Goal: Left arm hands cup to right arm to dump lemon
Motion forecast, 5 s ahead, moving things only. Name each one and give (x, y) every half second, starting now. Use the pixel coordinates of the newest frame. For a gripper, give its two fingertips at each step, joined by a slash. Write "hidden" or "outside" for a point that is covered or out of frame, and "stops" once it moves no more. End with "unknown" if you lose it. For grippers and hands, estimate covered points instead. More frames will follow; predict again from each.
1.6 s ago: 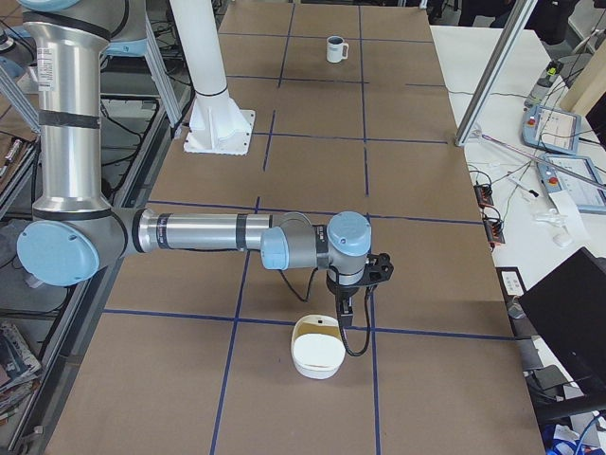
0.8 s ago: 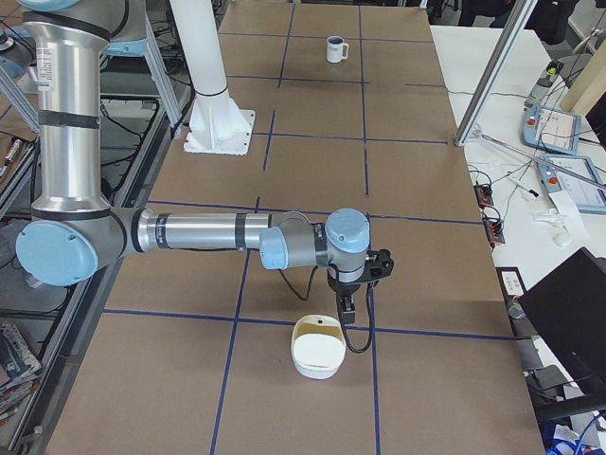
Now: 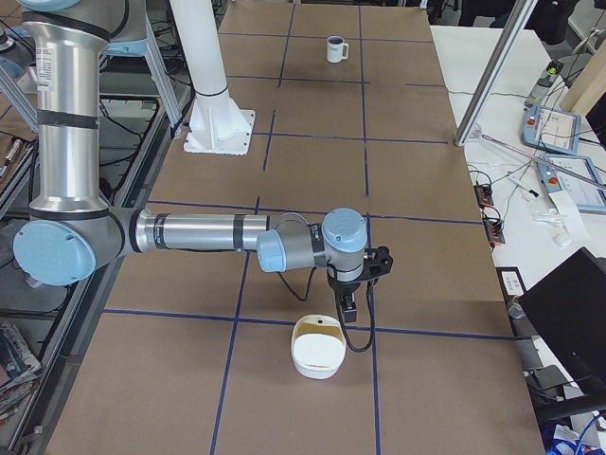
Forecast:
white mug: (336, 49) (336, 49) (336, 49) (336, 49) (337, 49) (337, 47) (340, 46) (349, 43) (348, 53) (347, 64) (345, 74)
robot's left gripper: outside (346, 12)/(343, 20) (341, 28)/(339, 36) (337, 35)/(335, 43) (336, 39)/(335, 45) (336, 42)/(336, 42) (340, 37)/(340, 37) (350, 34)/(350, 34) (349, 47)/(349, 48) (343, 57)/(344, 57) (337, 65)/(338, 65)
robot's right gripper: (342, 284)/(348, 316) (342, 284)/(348, 316) (342, 284)/(348, 316) (342, 285)/(348, 317) (341, 285)/(348, 317) (342, 284)/(349, 316) (353, 263)/(364, 292) (365, 215)/(385, 235) (359, 158)/(379, 172) (343, 117)/(362, 128) (335, 97)/(353, 108)

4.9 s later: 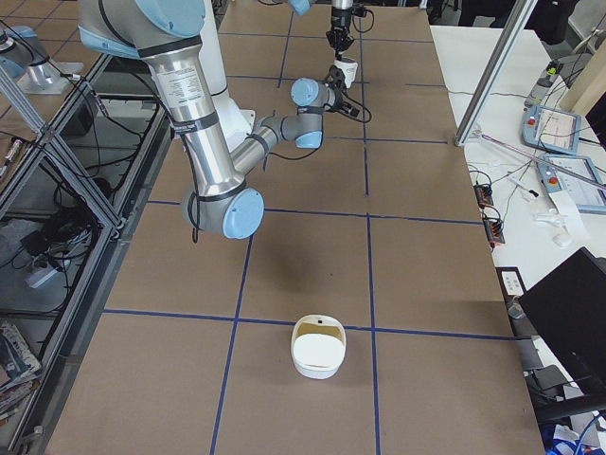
white mug: (346, 73) (345, 76) (344, 80) (341, 81) (339, 82) (338, 83) (337, 83) (337, 84) (336, 84) (343, 95) (356, 116)
robot's left gripper: (337, 64)/(338, 64) (336, 71)/(337, 71) (335, 71)/(336, 71) (330, 74)/(331, 74) (329, 74)/(330, 74) (328, 74)/(329, 74) (328, 74)/(328, 74) (327, 74)/(330, 74) (327, 63)/(342, 66) (326, 62)/(336, 69) (331, 57)/(332, 66)
robot's right gripper: (337, 100)/(355, 110) (329, 88)/(347, 98) (327, 85)/(344, 95) (326, 86)/(344, 96) (326, 87)/(344, 97) (326, 87)/(344, 97) (326, 87)/(344, 97) (325, 89)/(341, 98) (325, 90)/(340, 99) (333, 94)/(346, 106) (354, 128)/(364, 145)

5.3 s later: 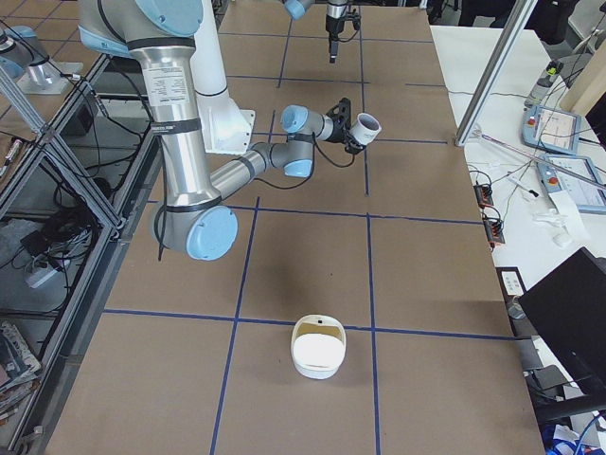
white mug: (365, 130) (341, 186) (318, 242) (310, 271) (313, 277) (318, 279) (323, 281) (328, 283) stops
robot's right gripper: (349, 155)/(358, 173) (329, 201)/(338, 222) (311, 242)/(319, 269) (305, 256)/(309, 285) (312, 256)/(311, 280) (321, 262)/(317, 280) (332, 268)/(326, 277) (337, 269)/(329, 272) (335, 273)/(328, 270) stops

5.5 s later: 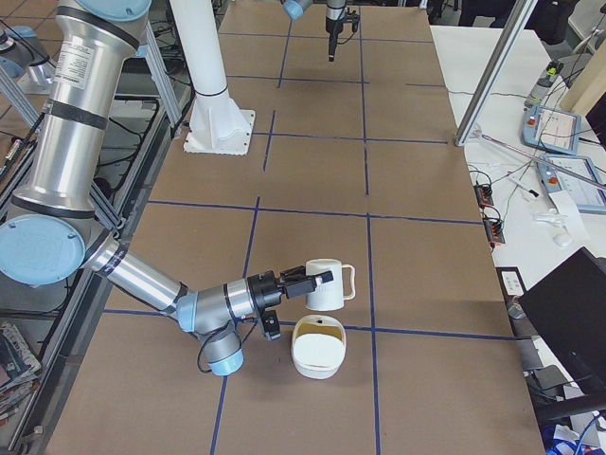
white mug: (327, 284) (327, 285) (327, 285) (327, 283) (329, 278) (337, 260) (347, 240) (359, 219) (370, 199) (374, 170) (371, 133)
robot's right gripper: (334, 275)/(327, 268) (335, 278)/(328, 267) (334, 274)/(327, 269) (332, 264)/(328, 274) (329, 255)/(327, 277) (337, 235)/(337, 263) (339, 231)/(345, 261) (343, 228)/(358, 251) (360, 197)/(376, 215) (374, 161)/(390, 175) (363, 119)/(375, 130)

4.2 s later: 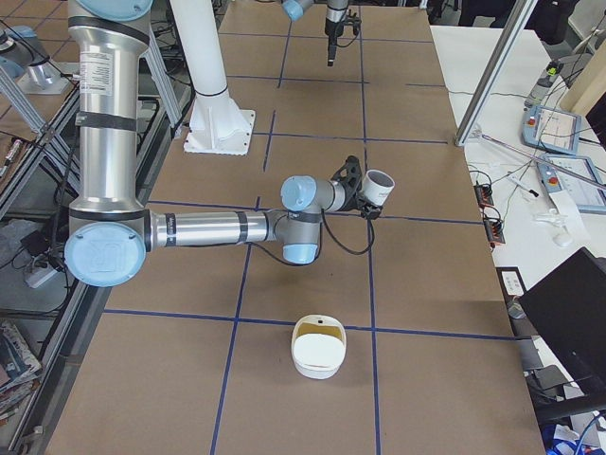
white mug: (376, 189) (373, 152) (370, 116) (355, 104) (345, 100) (345, 97) (344, 95) stops
robot's left gripper: (330, 58)/(330, 68) (331, 59)/(332, 69) (334, 61)/(338, 71) (334, 61)/(341, 70) (338, 66)/(346, 75) (340, 71)/(348, 80) (337, 76)/(344, 85) (336, 82)/(340, 88) stops
robot's right gripper: (368, 181)/(385, 197) (372, 140)/(386, 152) (353, 108)/(363, 119) (341, 103)/(350, 114) (340, 107)/(348, 116) (339, 103)/(348, 112) (338, 100)/(346, 109) stops

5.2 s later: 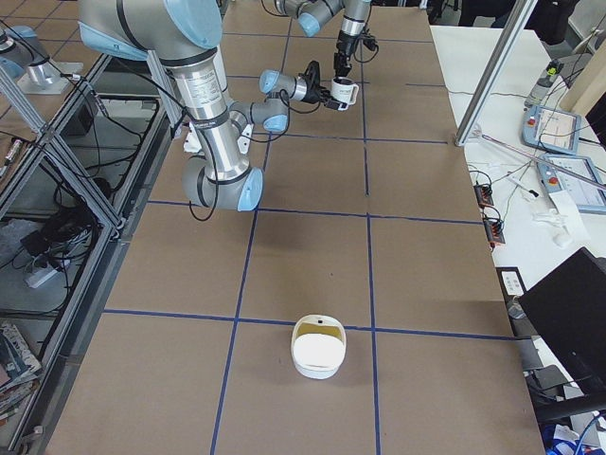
white mug: (344, 92) (342, 92) (348, 92) (357, 91) (366, 91) (362, 81) (350, 66) (339, 50) (333, 46) (331, 49) (330, 52)
robot's left gripper: (335, 86)/(337, 88) (336, 86)/(336, 87) (336, 87)/(337, 88) (342, 92)/(342, 92) (362, 85)/(363, 85) (362, 65)/(362, 65) (347, 42)/(347, 43) (335, 37)/(335, 38) (332, 41)/(332, 42) (331, 45)/(331, 46) (328, 46)/(328, 47)
robot's right gripper: (338, 98)/(346, 106) (337, 99)/(346, 109) (336, 99)/(345, 109) (336, 100)/(345, 110) (335, 102)/(344, 111) (337, 99)/(347, 109) (348, 117)/(358, 129) (359, 131)/(367, 147) (367, 150)/(373, 170) (363, 183)/(375, 204) (357, 202)/(371, 223)

